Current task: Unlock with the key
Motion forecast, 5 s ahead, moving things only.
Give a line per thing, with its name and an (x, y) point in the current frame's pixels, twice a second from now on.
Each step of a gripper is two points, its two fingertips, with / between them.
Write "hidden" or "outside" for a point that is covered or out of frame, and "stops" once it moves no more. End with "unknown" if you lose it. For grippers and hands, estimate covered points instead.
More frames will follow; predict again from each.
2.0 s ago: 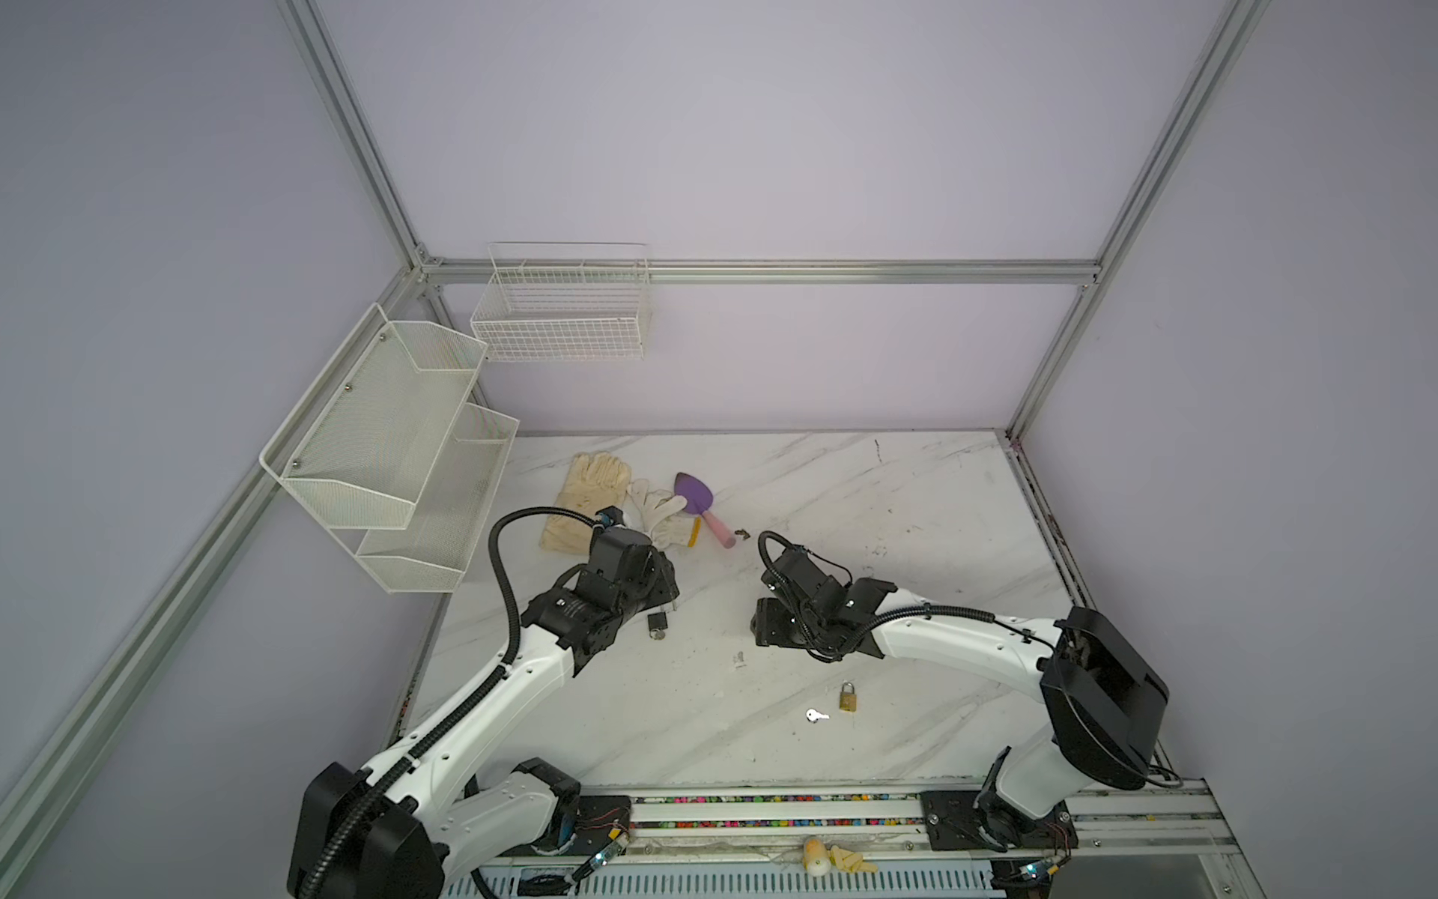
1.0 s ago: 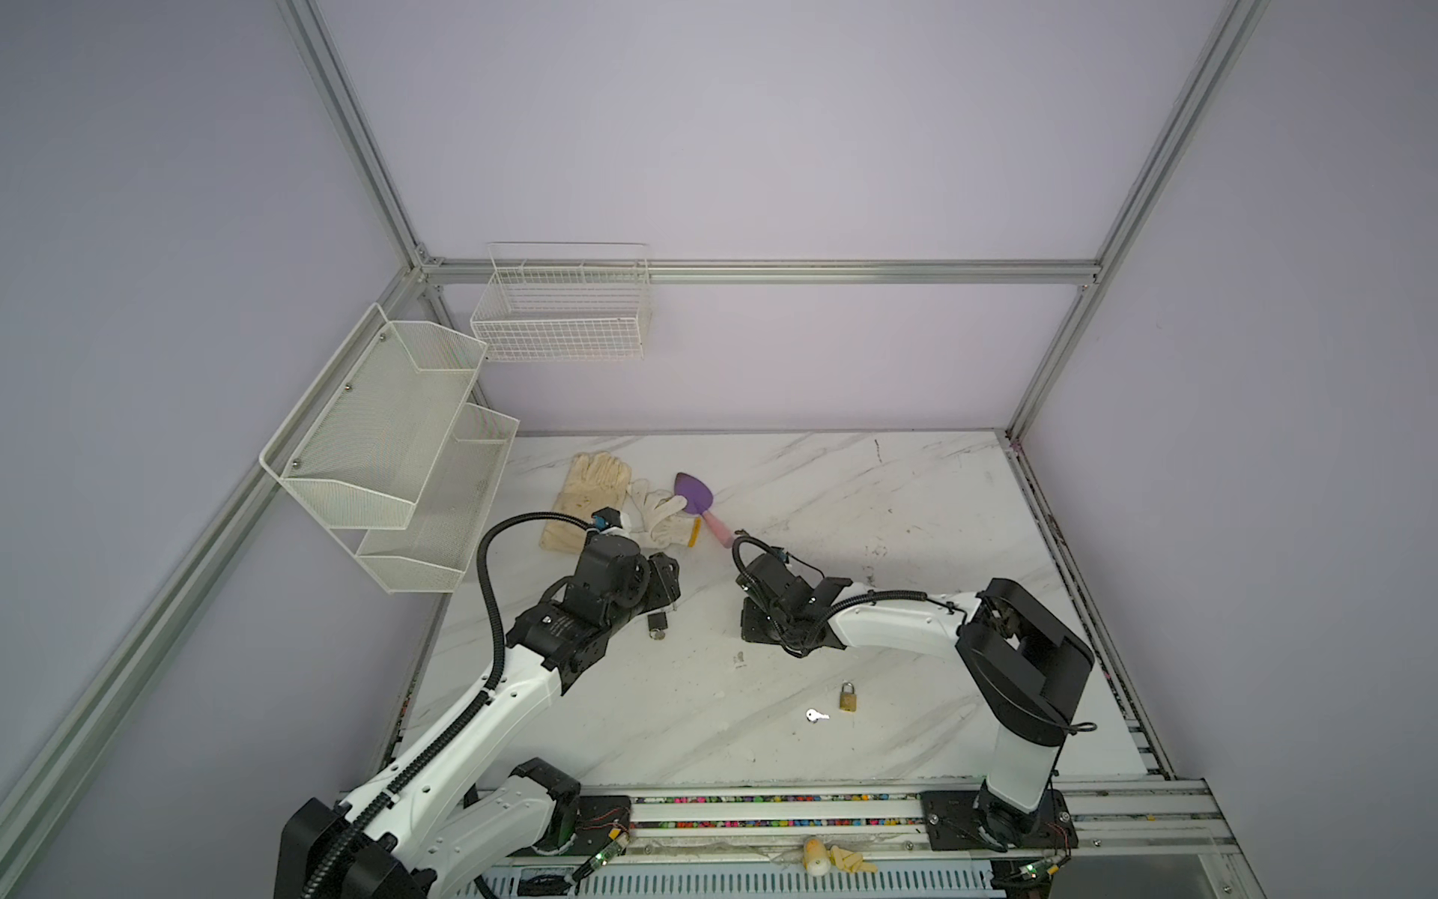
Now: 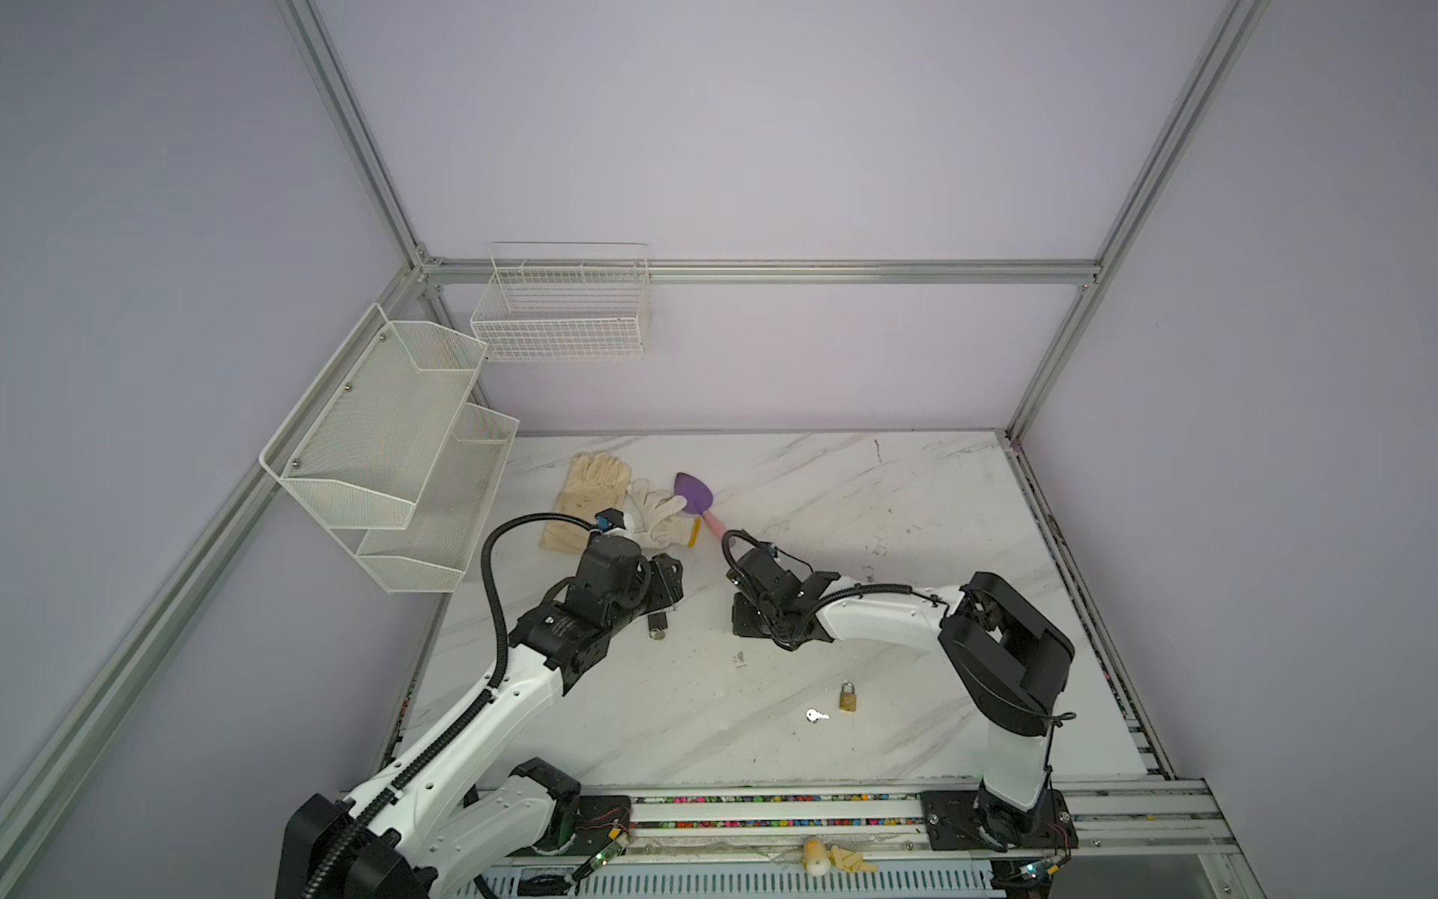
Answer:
robot's left gripper: (649, 576)/(680, 565) (650, 577)/(681, 566) (653, 575)/(684, 564) (658, 575)/(688, 564) (660, 579)/(690, 567) (675, 568)/(696, 551) (693, 544)/(696, 518) (691, 538)/(690, 511) (682, 512)/(704, 518) (709, 512)/(728, 529) (722, 512)/(731, 522)
robot's right gripper: (739, 618)/(752, 619) (742, 621)/(754, 621) (747, 622)/(756, 622) (742, 628)/(751, 627) (745, 627)/(747, 626) (737, 571)/(740, 571) (739, 533)/(741, 533) (715, 500)/(717, 500) (719, 483)/(721, 484) (719, 492)/(721, 492) (718, 496)/(720, 497)

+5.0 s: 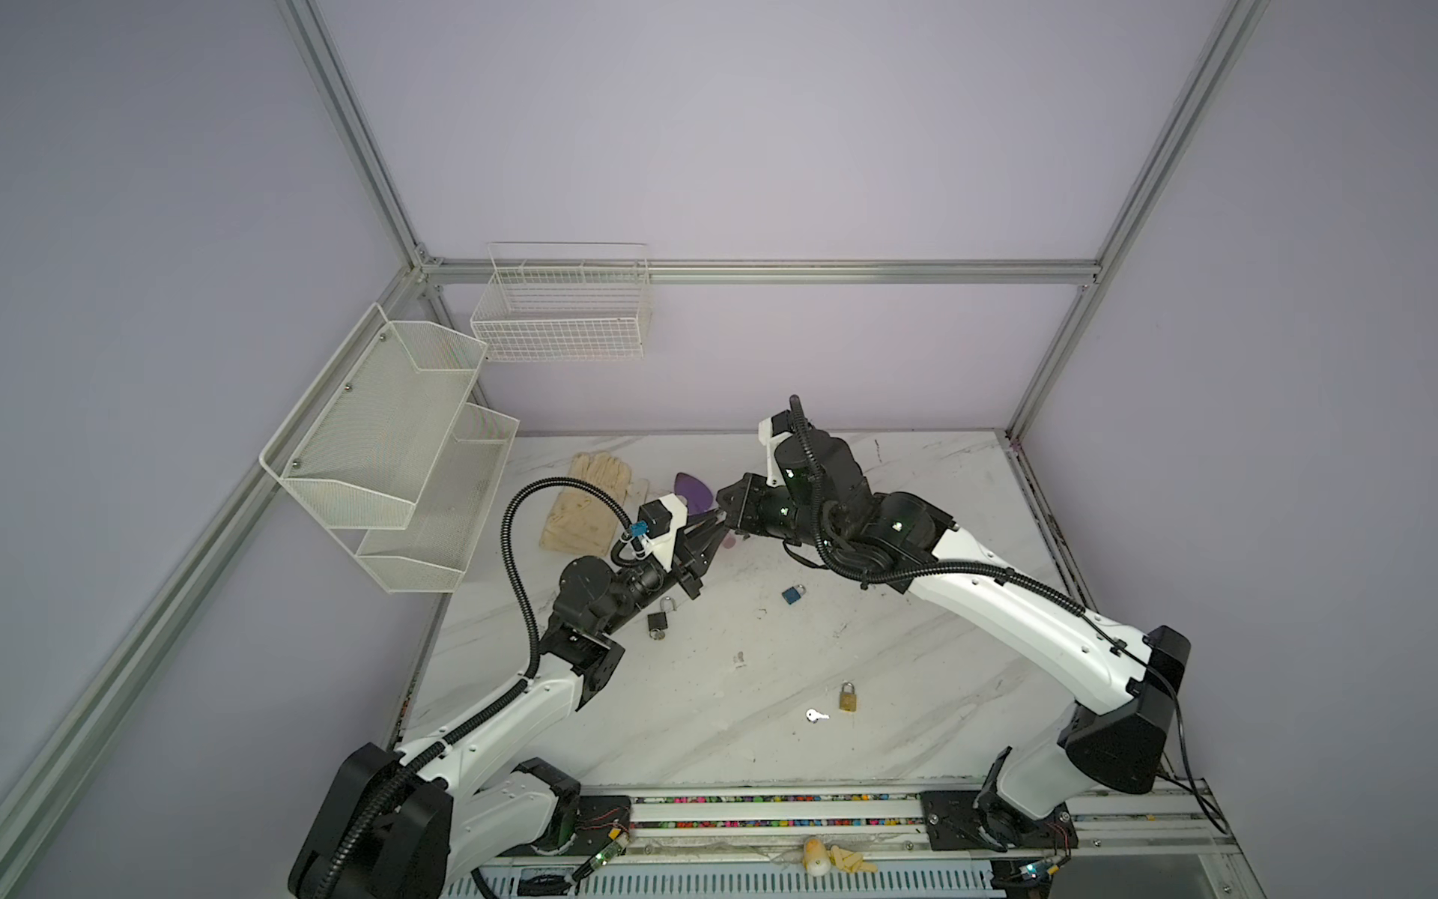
small silver key: hidden hidden hidden (735, 542) (744, 551) (748, 553) (748, 548) (752, 532) (747, 500) (734, 485) (733, 479)
robot's left gripper: (722, 512)/(731, 522) (728, 517)/(730, 520) (728, 517)/(729, 518) (729, 542)/(730, 543) (740, 555)/(741, 556) (747, 556)/(748, 557) (750, 555)/(751, 556) (733, 534)/(748, 552) (719, 505)/(729, 503) (724, 490)/(728, 485) (727, 485)/(728, 483)
robot's right gripper: (718, 496)/(720, 497) (718, 497)/(720, 498) (719, 496)/(720, 497) (737, 497)/(760, 496) (726, 551)/(741, 538) (734, 549)/(741, 542) (741, 543)/(743, 541) (751, 523)/(754, 522) (755, 490)/(756, 490) (734, 487)/(735, 488) (736, 480)/(737, 480)

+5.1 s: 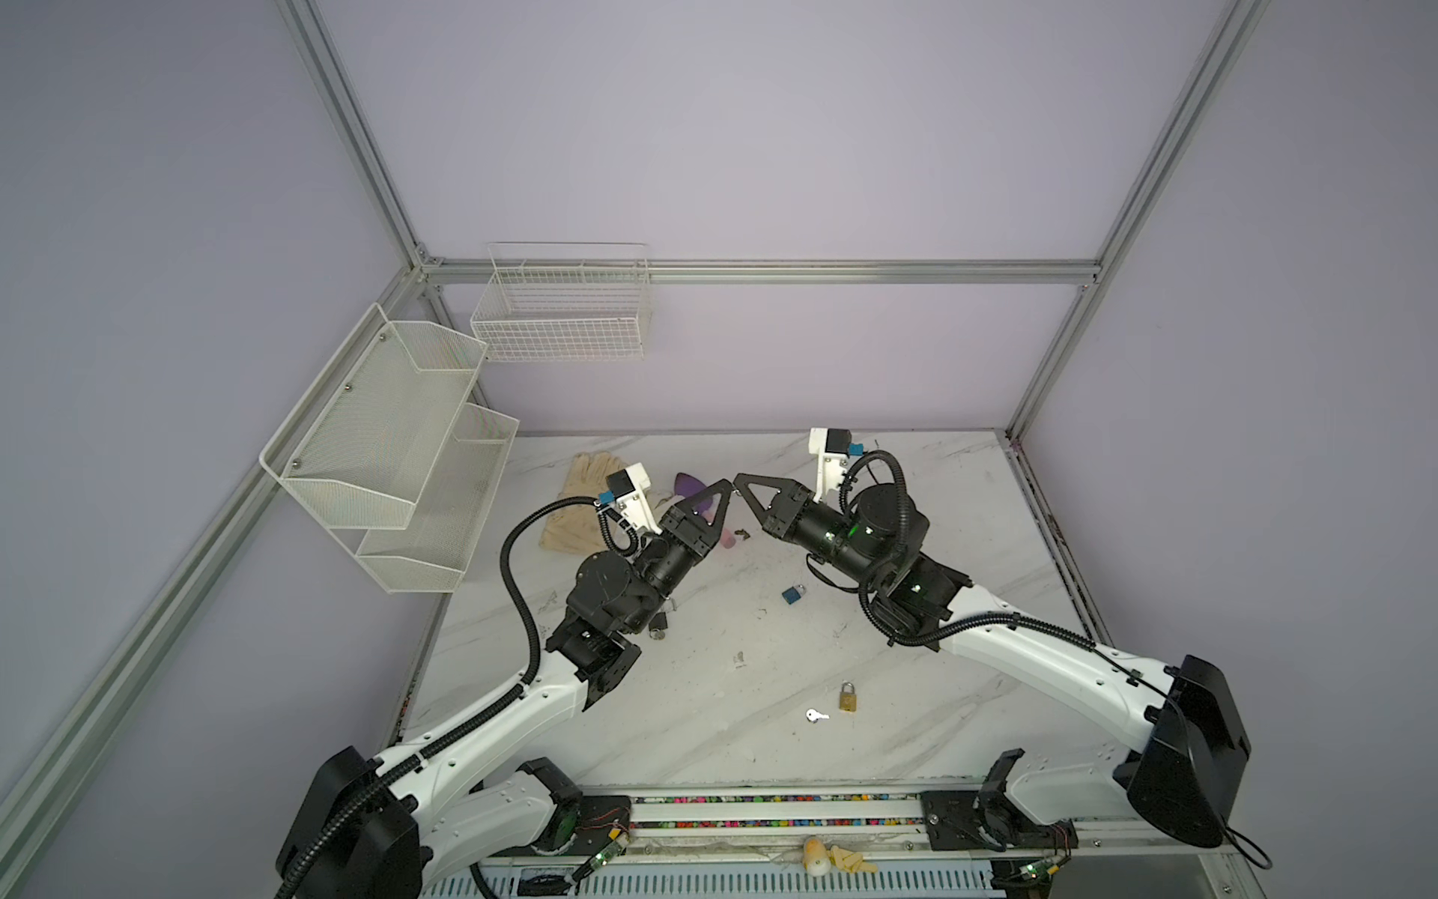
small silver key: (733, 479) (734, 479) (735, 479) (735, 485) (743, 509) (771, 533) (775, 536) (777, 537) (777, 537) (780, 534) (798, 535)
robot's left gripper: (728, 485)/(729, 483) (732, 486)/(733, 485) (729, 484)/(731, 483) (731, 487)/(732, 486) (736, 506)/(737, 506) (765, 532)/(766, 532) (773, 530)/(774, 531) (774, 533)/(775, 534) (773, 533)/(774, 534) (773, 531)/(773, 531) (756, 507)/(773, 516)
robot's right gripper: (736, 479)/(737, 480) (737, 478)/(738, 479) (738, 478)/(739, 479) (736, 479)/(741, 482) (768, 491)/(781, 489) (779, 544)/(784, 538) (778, 553)/(780, 548) (778, 547)/(778, 544) (778, 547)/(778, 545) (779, 546)/(779, 545) (812, 533)/(813, 533)

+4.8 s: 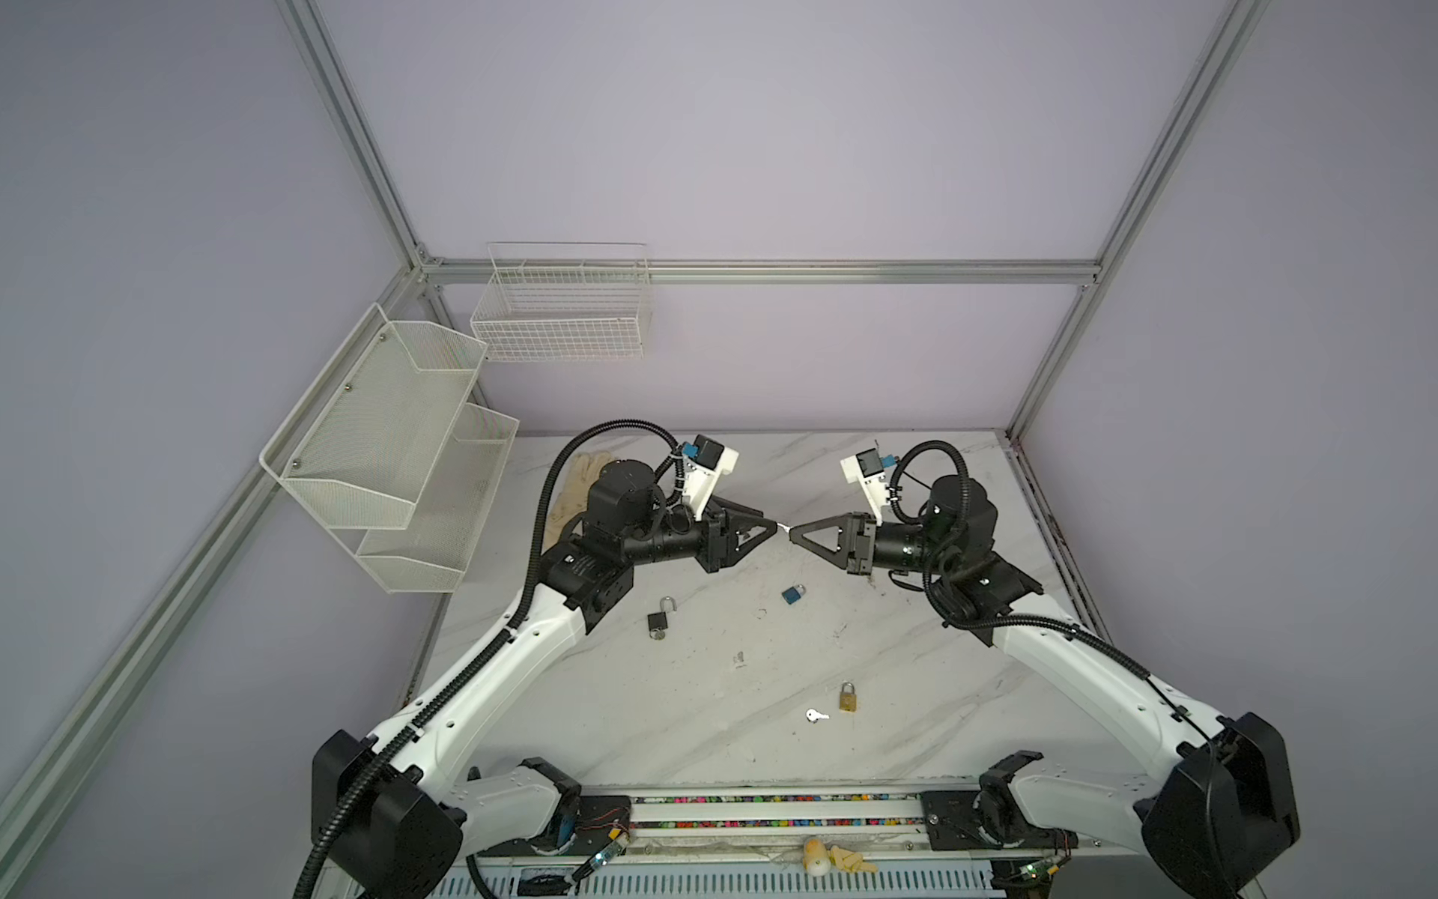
small silver key: (784, 528) (827, 548) (847, 575) (847, 575) (849, 574) (853, 575) (861, 565) (832, 556) (766, 566) (750, 555) (746, 553)
robot's left gripper: (763, 516)/(775, 526) (773, 528)/(797, 535) (786, 587)/(811, 596) (788, 582)/(812, 592) (795, 597)/(816, 607) (799, 596)/(815, 603) (799, 597)/(810, 602) (764, 548)/(775, 544) (737, 551)/(743, 541) stops
robot's right gripper: (792, 536)/(792, 535) (833, 555)/(834, 556) (851, 583)/(853, 584) (851, 581)/(853, 582) (853, 581)/(855, 582) (856, 579)/(858, 580) (862, 571)/(864, 572) (849, 559)/(852, 560) (773, 573)/(776, 573) (757, 564)/(760, 564) (751, 561)/(754, 561)

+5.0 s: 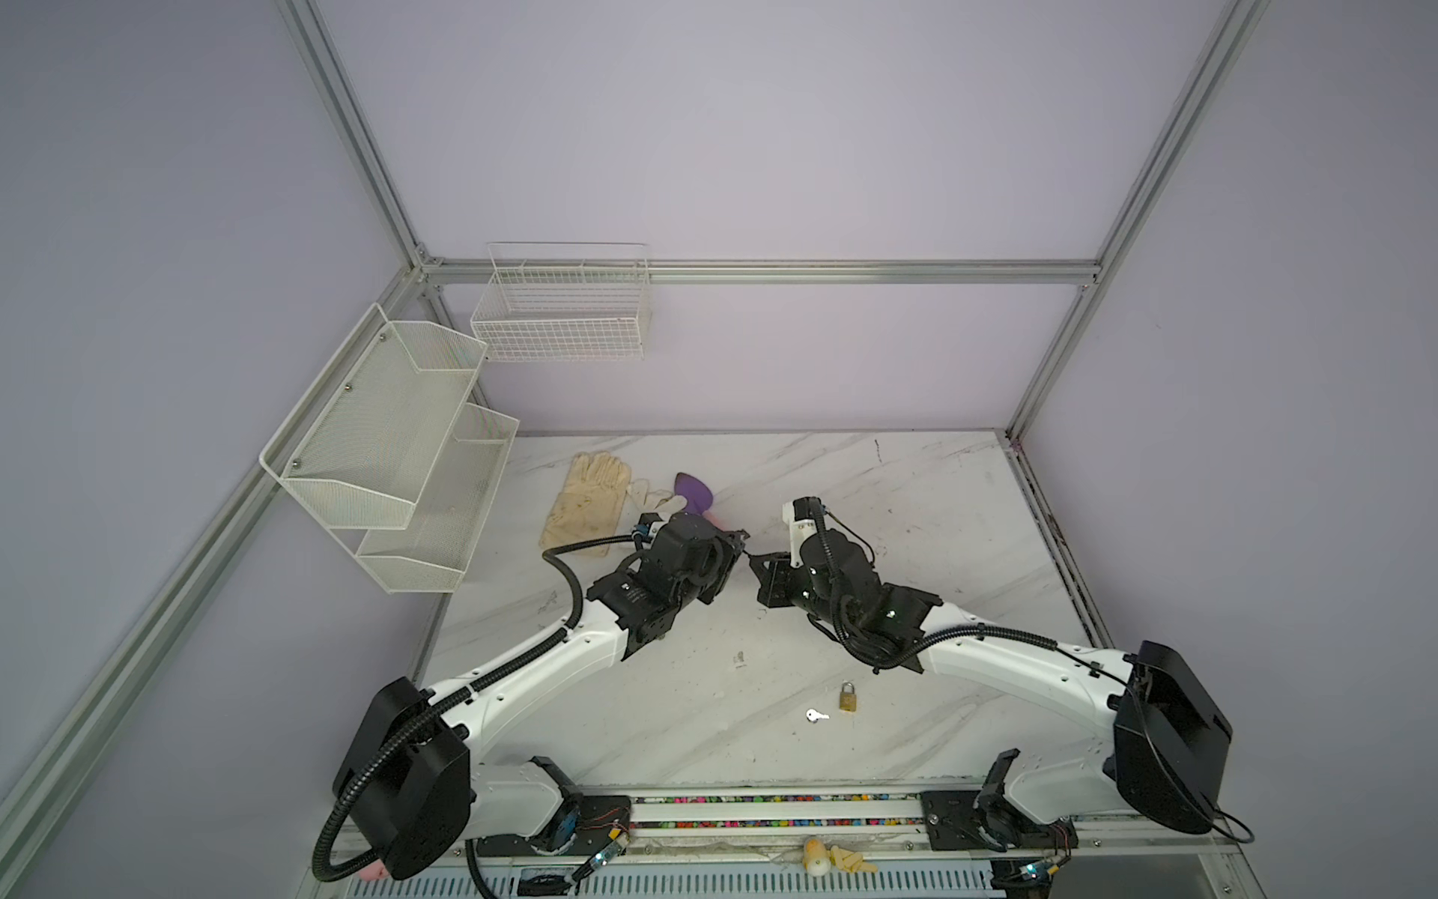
blue padlock: hidden hidden hidden hidden hidden hidden (728, 555) (750, 566) (760, 570) stops
robot's left gripper: (733, 547)/(737, 537) (730, 547)/(735, 537) (724, 547)/(729, 537) (723, 551)/(727, 541) (718, 541)/(722, 530) (724, 541)/(728, 531) (715, 542)/(724, 537) (746, 565)/(757, 570) (761, 566)/(770, 575) stops
robot's right gripper: (751, 561)/(754, 561) (747, 558)/(750, 558) (739, 553)/(742, 554) (728, 556)/(730, 556) (725, 546)/(727, 548) (732, 544)/(742, 548) (755, 543)/(785, 546) (771, 537)/(810, 531) (767, 543)/(809, 530) stops

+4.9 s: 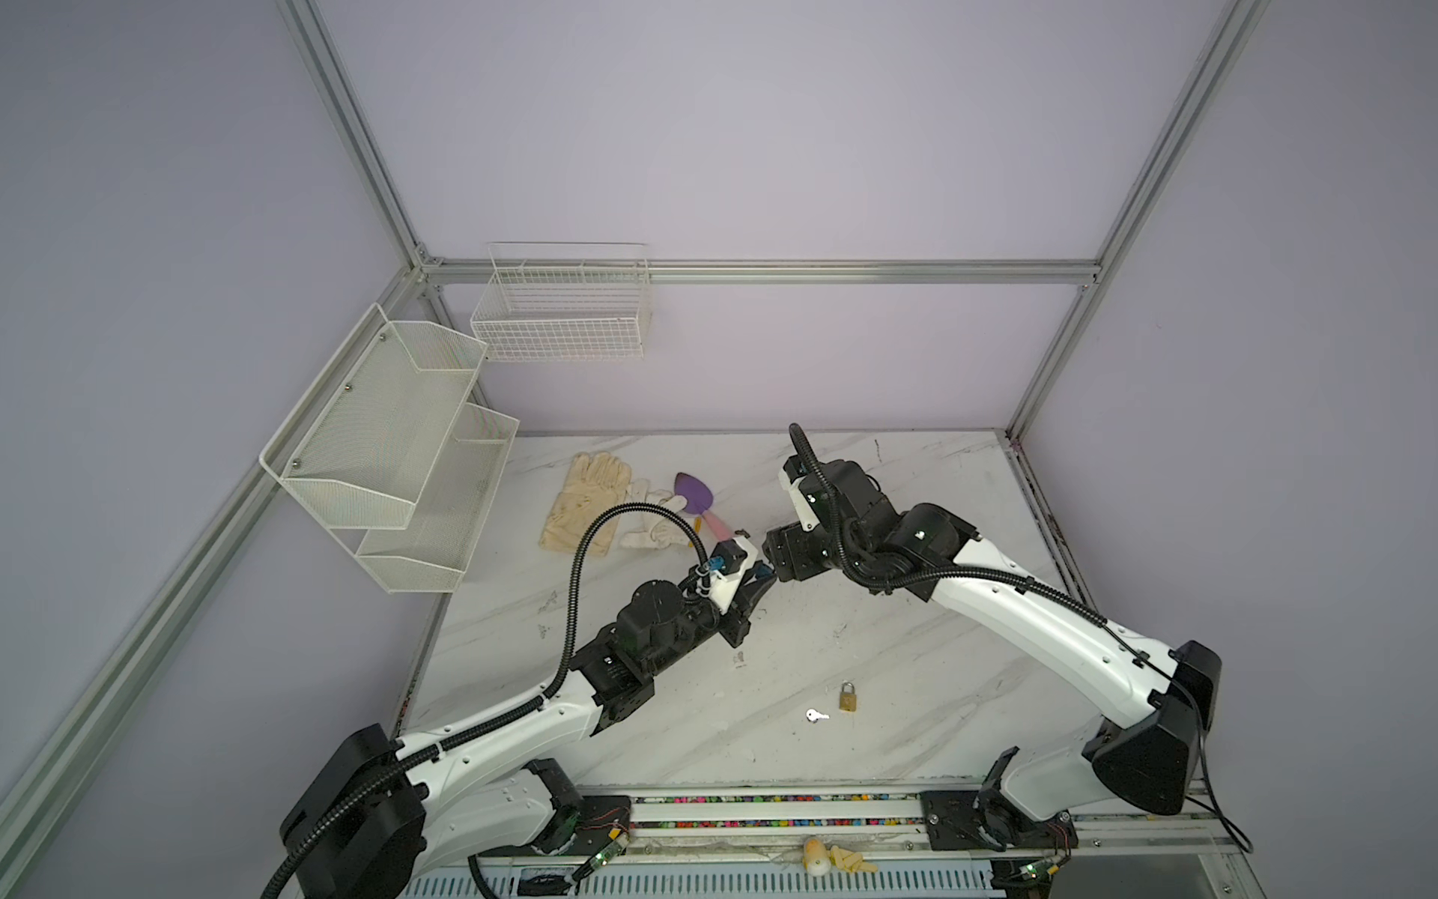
blue padlock: (764, 571) (765, 574) (767, 575) (769, 577) (765, 581) (753, 584) hidden hidden hidden hidden (719, 627)
robot's left gripper: (764, 566)/(773, 575) (764, 572)/(773, 582) (763, 571)/(772, 581) (765, 572)/(774, 582) (765, 572)/(774, 581) (742, 580)/(752, 587) (720, 610)/(731, 611) (713, 626)/(723, 626) (712, 622)/(731, 621) (706, 605)/(736, 603) (706, 594)/(738, 591)
robot's right gripper: (765, 549)/(808, 532) (772, 546)/(817, 530) (775, 547)/(819, 531) (772, 555)/(815, 536) (777, 567)/(819, 548) (795, 565)/(840, 548) (804, 590)/(849, 583) (803, 590)/(848, 586) (802, 588)/(846, 585) (802, 588)/(846, 589) (770, 633)/(814, 636)

